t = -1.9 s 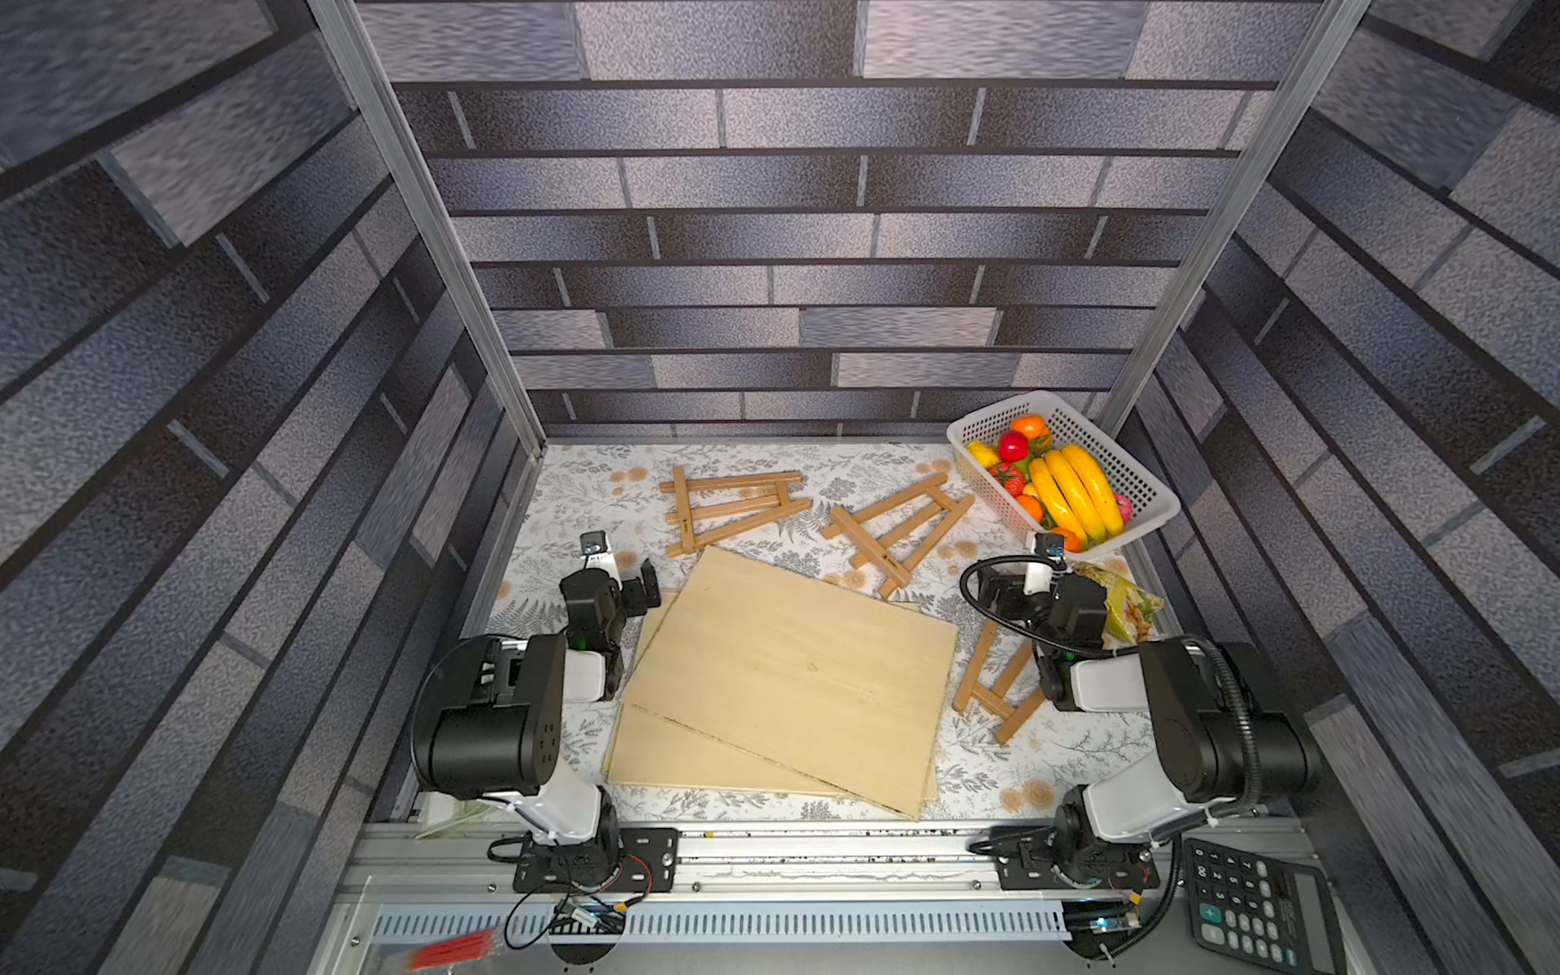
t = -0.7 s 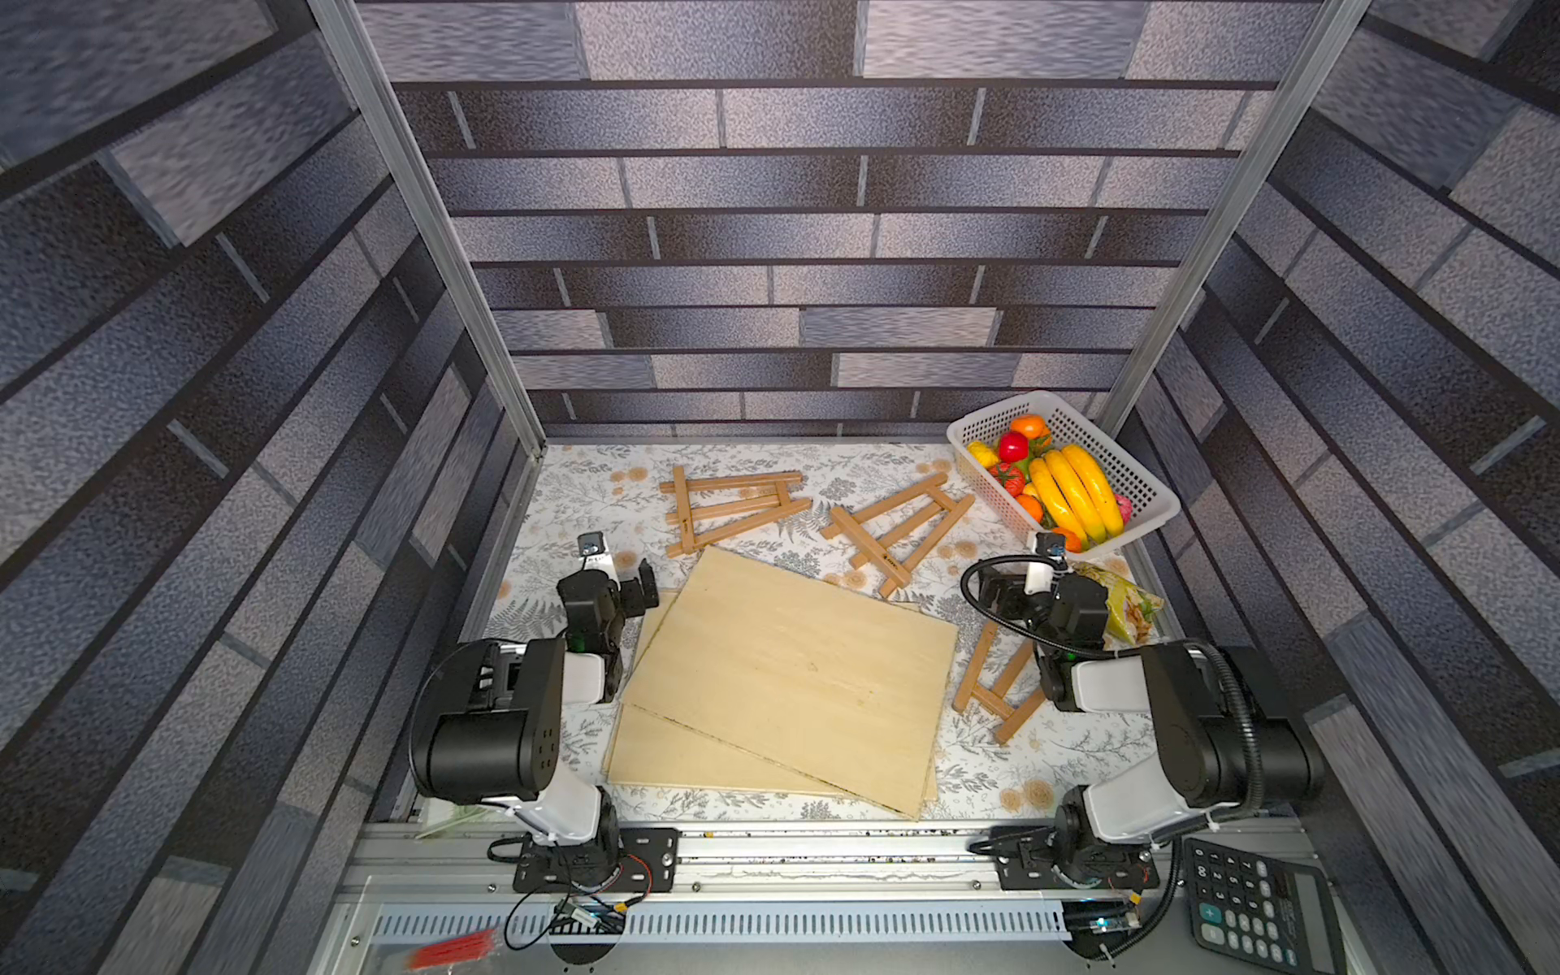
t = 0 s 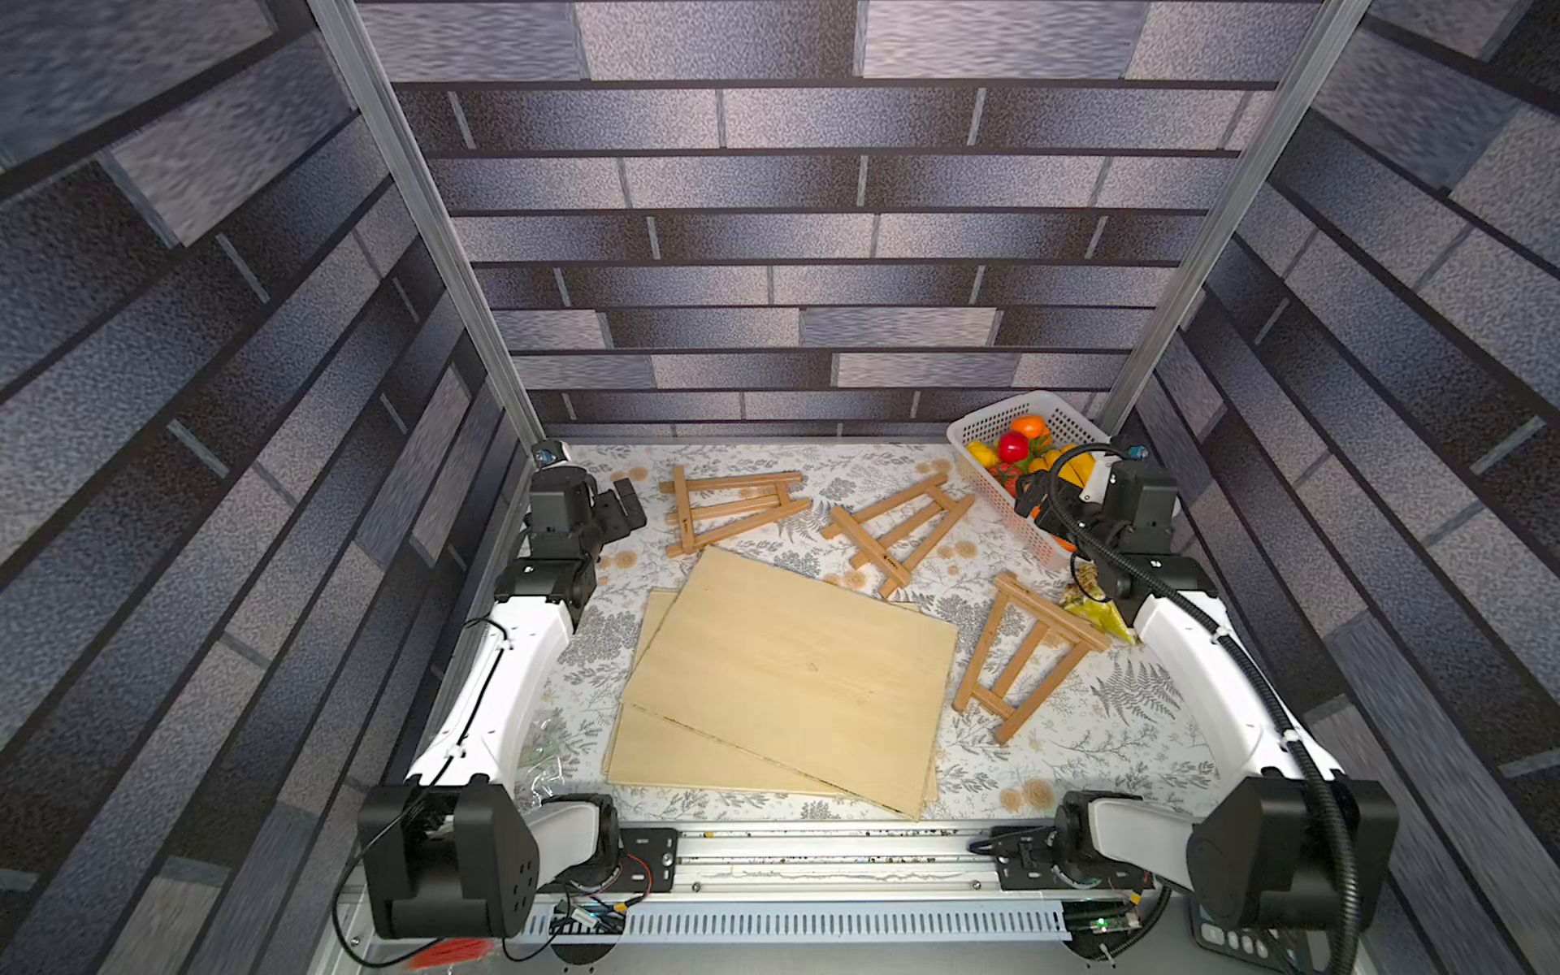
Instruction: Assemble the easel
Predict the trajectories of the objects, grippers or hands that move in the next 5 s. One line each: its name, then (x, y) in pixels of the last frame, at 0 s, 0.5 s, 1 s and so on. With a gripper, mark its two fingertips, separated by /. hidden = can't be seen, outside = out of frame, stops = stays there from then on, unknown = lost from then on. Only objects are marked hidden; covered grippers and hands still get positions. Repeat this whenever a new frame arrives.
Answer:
small wooden easel: (731, 507) (731, 507) (731, 507) (731, 507) (733, 507) (706, 486) (679, 472) (653, 459) (651, 468) (651, 479) (642, 484)
robot's left gripper: (565, 510)/(627, 488) (621, 546)/(679, 528) (663, 518)/(702, 511) (677, 526)/(699, 523) (681, 529)/(691, 528) (658, 521)/(669, 518) (615, 489)/(625, 481) (617, 515)/(626, 506) (626, 533)/(633, 522) (629, 541)/(636, 529) (616, 549)/(623, 537)
robot's right gripper: (1020, 480)/(1072, 505) (931, 524)/(971, 562) (879, 497)/(918, 534) (866, 499)/(904, 536) (863, 495)/(901, 532) (846, 490)/(884, 524) (779, 488)/(817, 514) (717, 499)/(755, 504) (657, 489)/(690, 490) (646, 485)/(683, 488) (676, 480)/(717, 480)

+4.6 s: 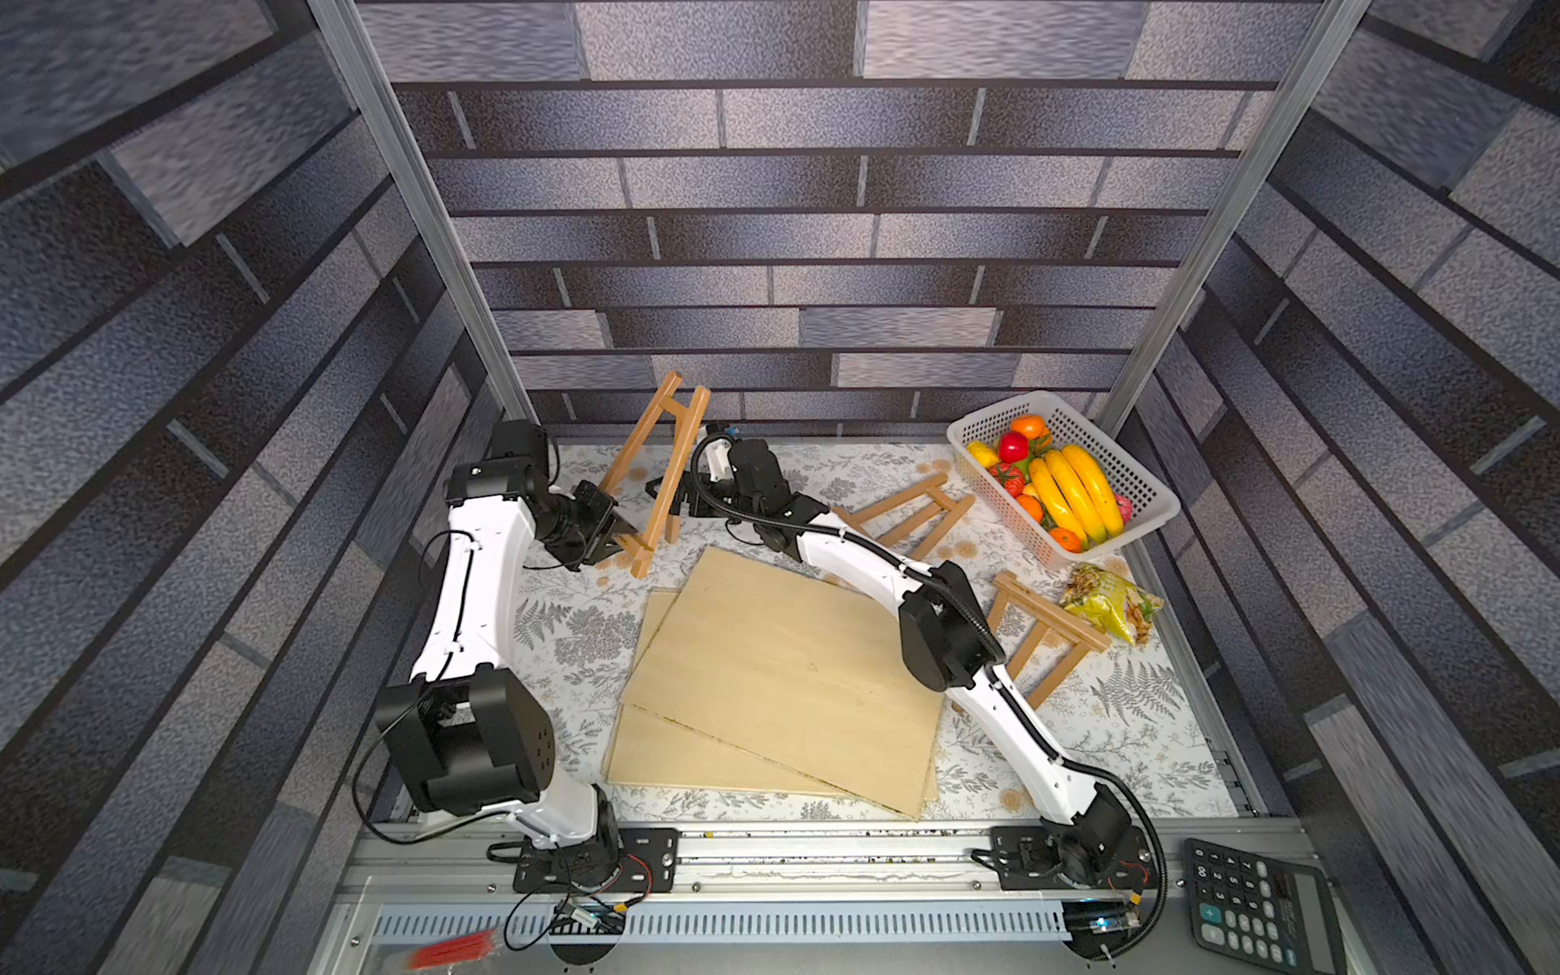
small wooden easel: (651, 480) (641, 485) (633, 488) (626, 482) (623, 452) (617, 472) (611, 487) stops
robot's left gripper: (625, 542)/(632, 531) (616, 549)/(623, 537) (609, 566)/(615, 554) (605, 544)/(612, 534) (616, 497)/(620, 487) (627, 533)/(630, 523) (623, 554)/(626, 534) (616, 567)/(626, 519) (636, 597)/(685, 562) (643, 645)/(697, 624) (650, 650)/(701, 632)
robot's right gripper: (651, 482)/(688, 485) (676, 480)/(717, 480) (672, 499)/(708, 497) (684, 482)/(711, 491) (709, 492)/(735, 502) (743, 498)/(770, 507) (750, 508)/(778, 516) (758, 516)/(788, 525) (818, 540)/(865, 554) (893, 674)/(948, 700) (899, 666)/(954, 692)

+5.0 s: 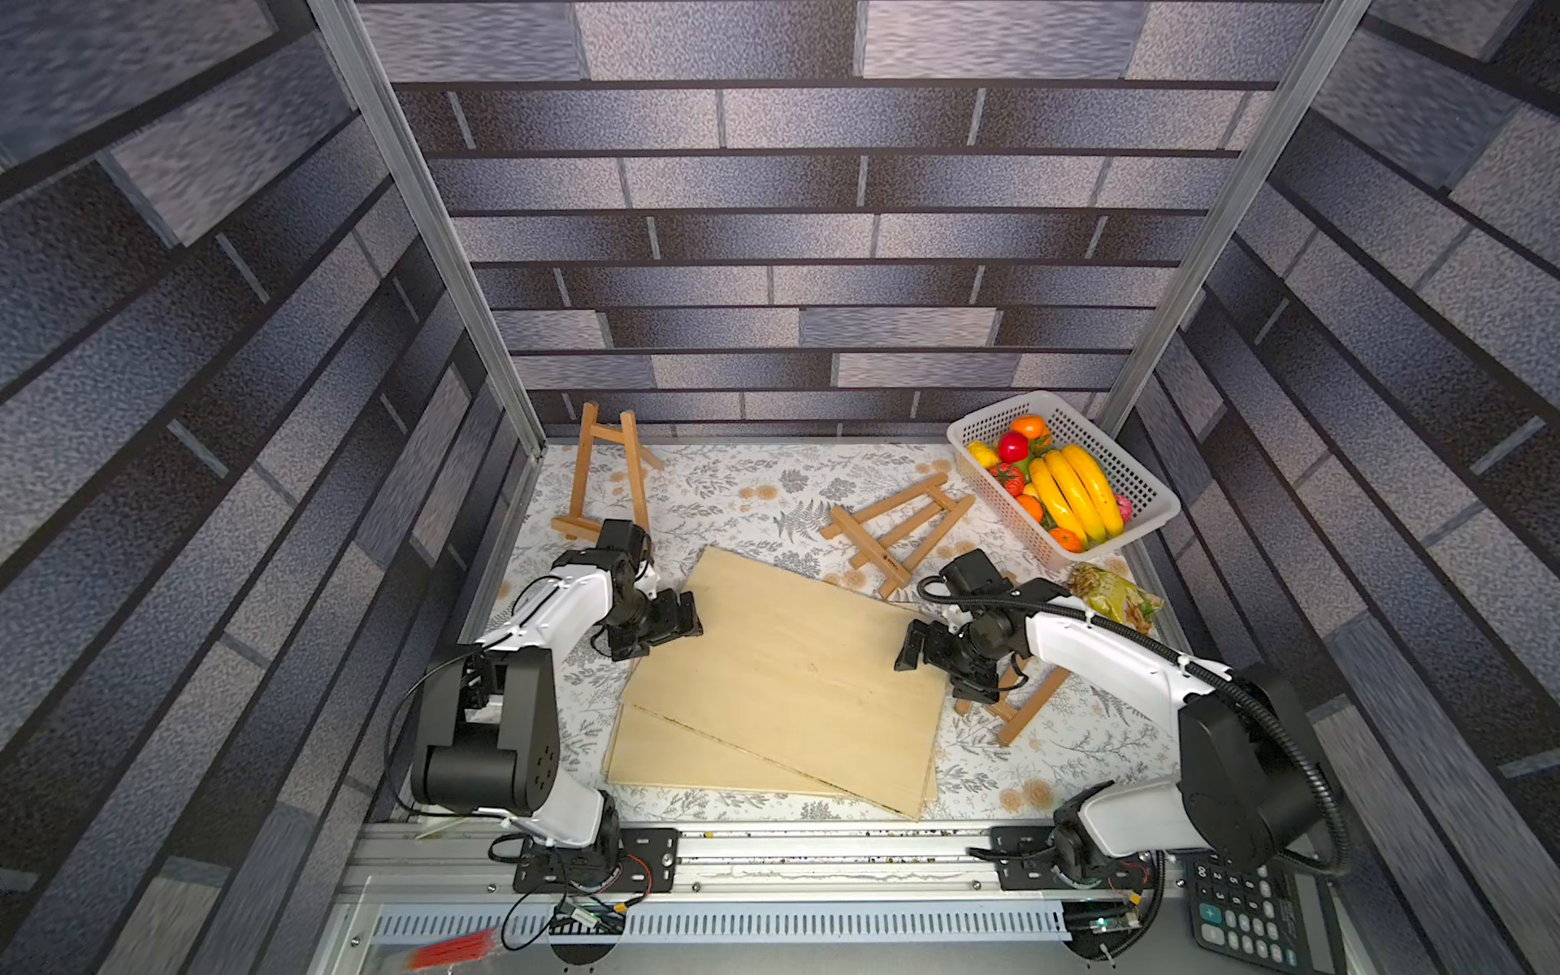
light plywood board: (799, 673) (799, 673) (797, 673) (795, 673) (799, 671) (801, 670) (798, 665) (797, 655) (802, 634) (802, 617) (795, 604)
robot's left gripper: (650, 650)/(701, 632) (652, 644)/(702, 626) (645, 638)/(694, 625) (649, 635)/(697, 623) (661, 627)/(707, 614) (661, 626)/(705, 613) (661, 622)/(702, 610) (661, 620)/(702, 608) (669, 612)/(707, 599) (669, 611)/(706, 594) (634, 628)/(663, 592)
robot's right gripper: (899, 666)/(953, 692) (897, 661)/(951, 686) (889, 653)/(939, 681) (892, 655)/(934, 680) (885, 630)/(914, 650) (903, 655)/(954, 678) (892, 647)/(934, 669) (898, 636)/(933, 657) (892, 621)/(905, 635) (900, 606)/(902, 608) (896, 598)/(897, 597)

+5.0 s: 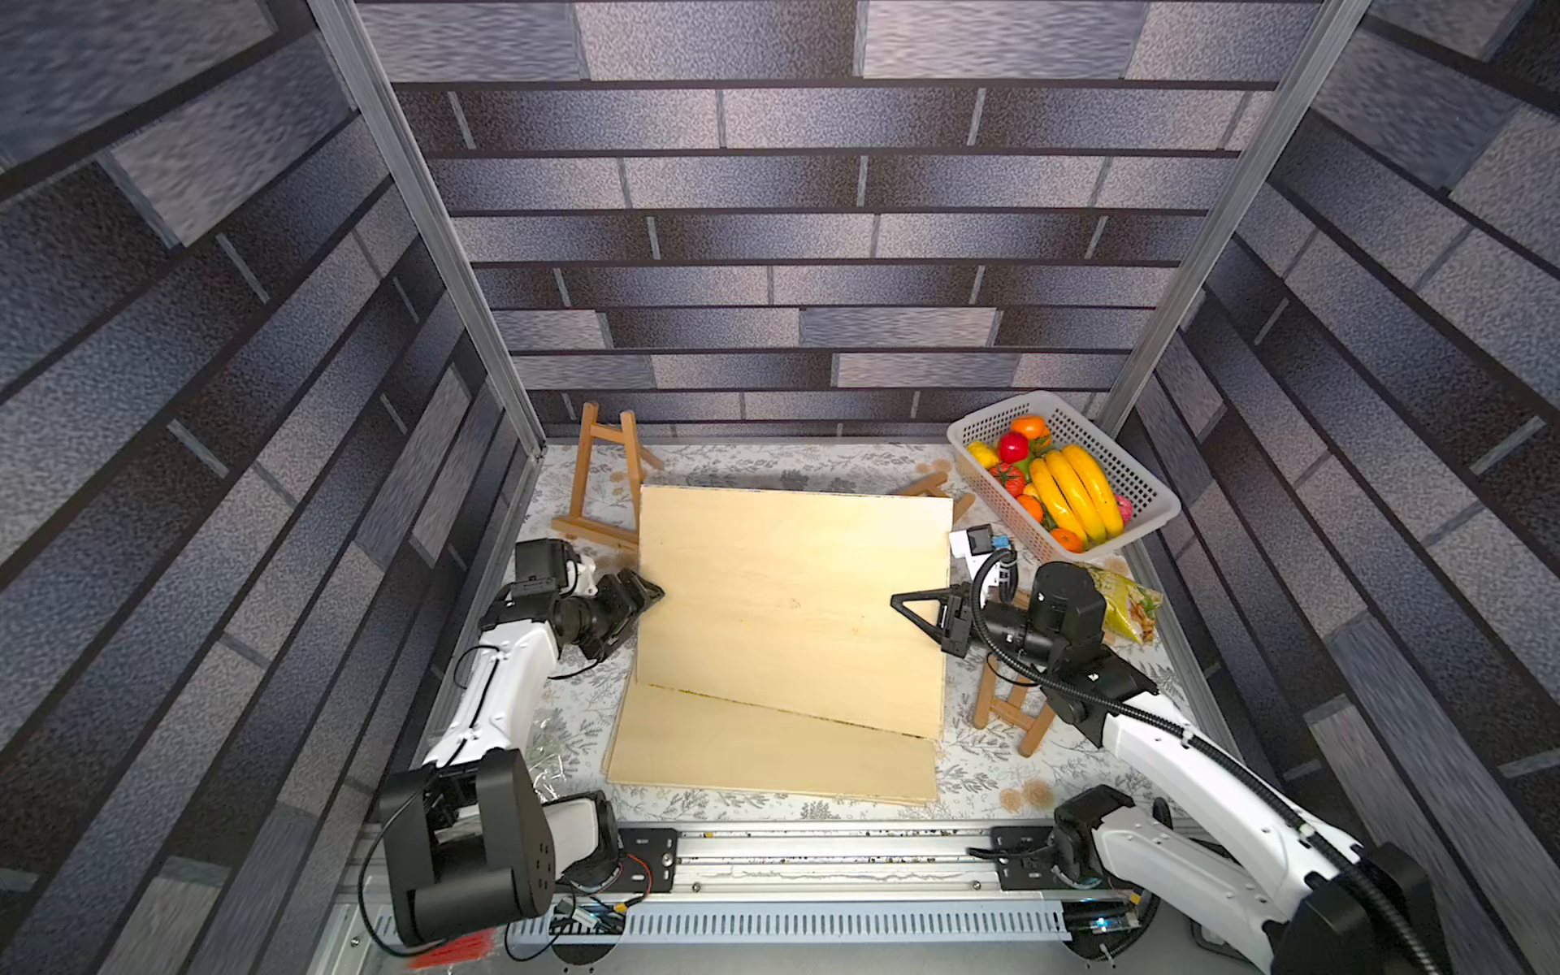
light plywood board: (795, 604) (780, 583) (778, 565) (753, 517) (715, 456) (684, 440) (665, 452) (656, 456) (652, 453) (648, 451) (639, 451)
robot's left gripper: (634, 628)/(663, 592) (637, 624)/(659, 583) (620, 635)/(644, 591) (615, 638)/(637, 590) (589, 620)/(603, 568) (583, 604)/(591, 552) (588, 597)/(596, 545) (590, 596)/(599, 545) (592, 603)/(603, 552) (596, 611)/(606, 560) (599, 620)/(609, 569)
robot's right gripper: (896, 598)/(897, 597) (880, 578)/(881, 576) (869, 563)/(870, 563) (864, 518)/(864, 517) (819, 447)/(820, 446) (774, 447)/(775, 447) (756, 460)/(757, 458) (744, 471)/(746, 469) (738, 473)/(740, 471) (731, 447)/(741, 430) (725, 447)/(738, 424)

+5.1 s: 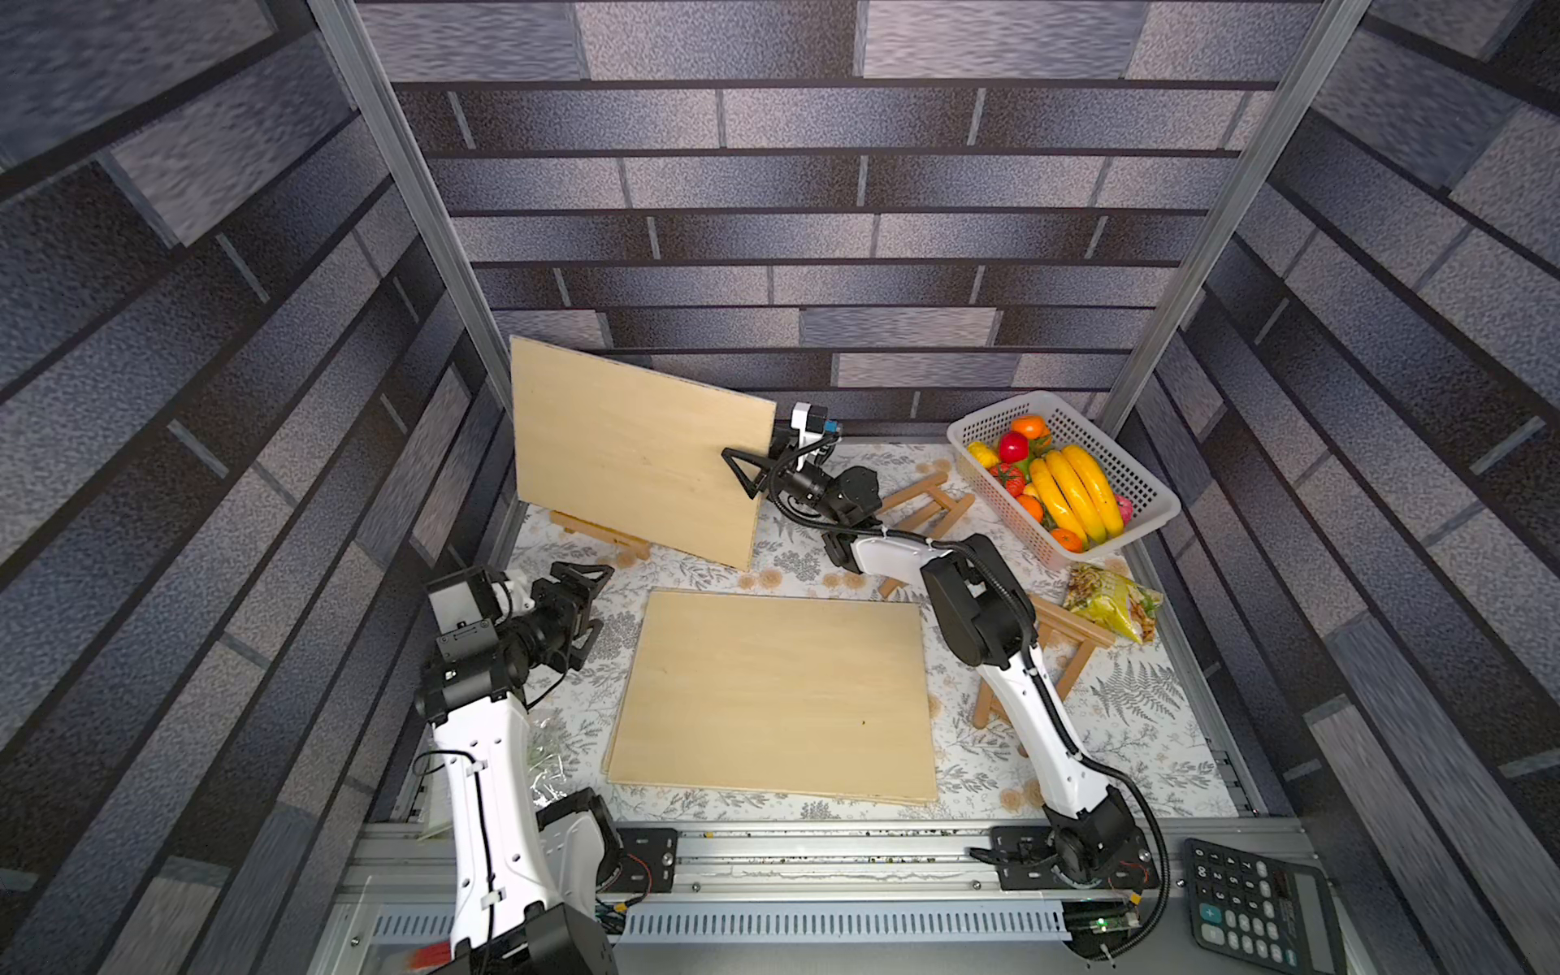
robot's left gripper: (599, 620)/(610, 569) (598, 616)/(608, 565) (599, 605)/(610, 555) (633, 606)/(670, 561) (560, 631)/(590, 575) (548, 608)/(579, 554) (549, 610)/(581, 556) stops
robot's right gripper: (724, 450)/(740, 423) (737, 469)/(759, 449) (777, 466)/(803, 451) (801, 462)/(855, 474) (769, 516)/(824, 520) (748, 510)/(800, 514) (725, 496)/(776, 500) (704, 493)/(754, 497) (697, 492)/(747, 497) (691, 492)/(738, 498) (686, 490)/(733, 497)

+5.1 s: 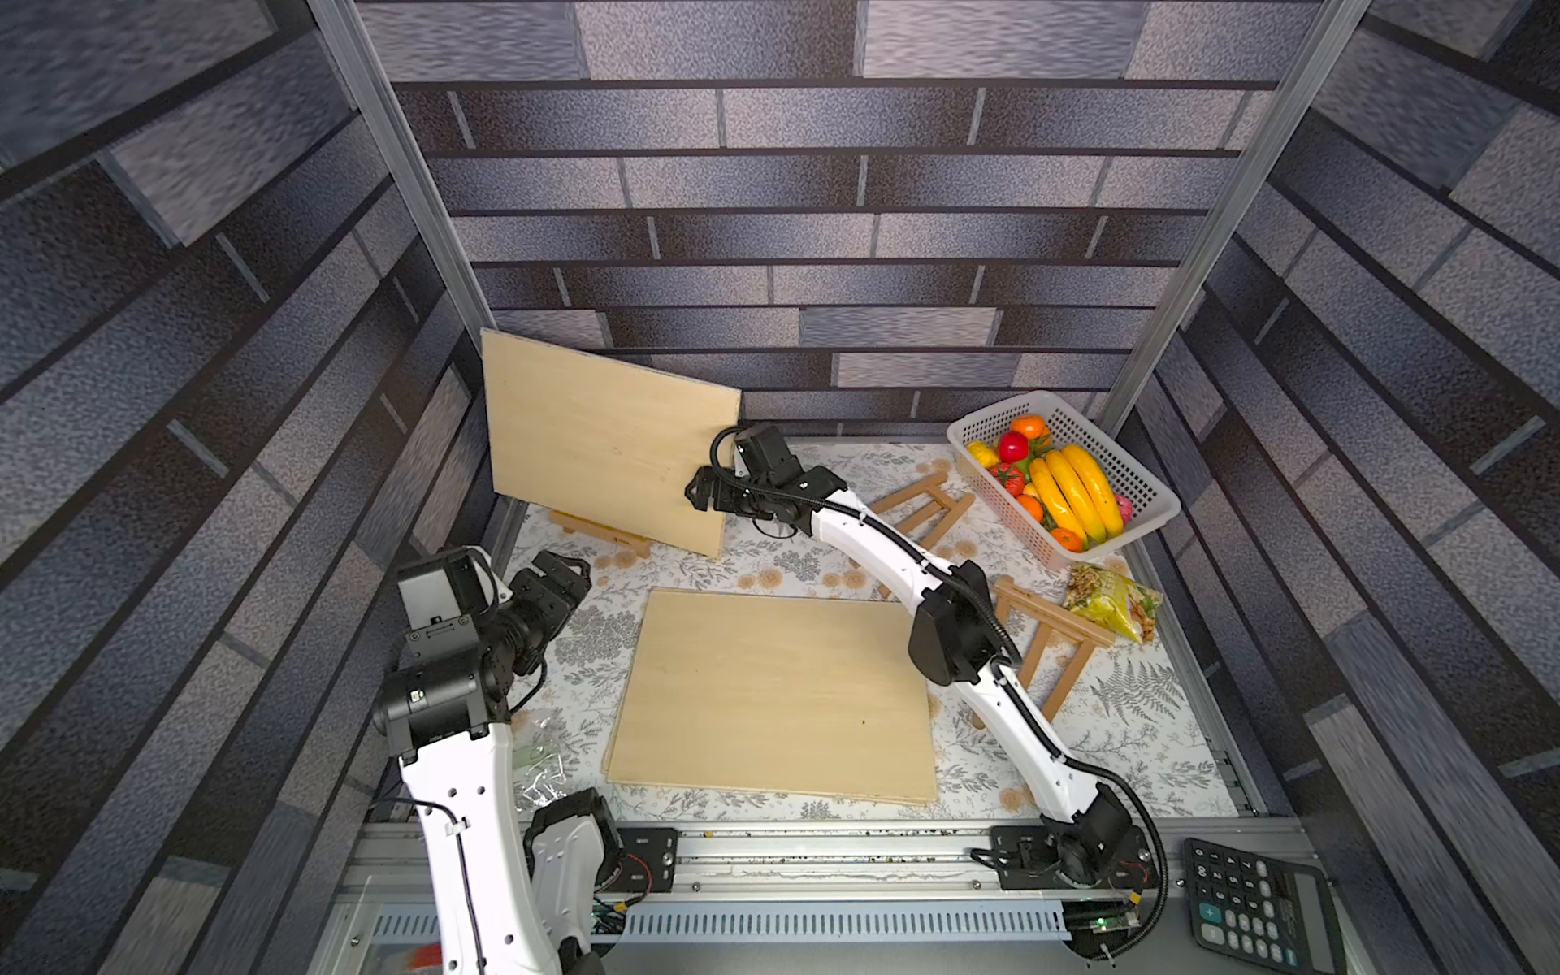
small wooden easel: (897, 529) (897, 529) (897, 529) (897, 529) (897, 529) (897, 529) (897, 529) (897, 529) (897, 529) (892, 529) (907, 483)
robot's left gripper: (550, 618)/(585, 565) (552, 618)/(587, 566) (559, 621)/(595, 569) (571, 619)/(608, 569) (697, 615)/(754, 586) (757, 600)/(815, 580) (742, 610)/(803, 594) (728, 616)/(787, 598) (728, 616)/(787, 598) (725, 616)/(784, 596) (752, 590)/(803, 561)
robot's right gripper: (685, 491)/(733, 499) (683, 498)/(730, 505) (709, 501)/(756, 504) (755, 469)/(805, 473) (907, 516)/(960, 544) (910, 576)/(948, 601) (901, 532)/(931, 550) (923, 537)/(952, 554) (919, 547)/(945, 562) (925, 551)/(932, 555) (938, 500)/(947, 504)

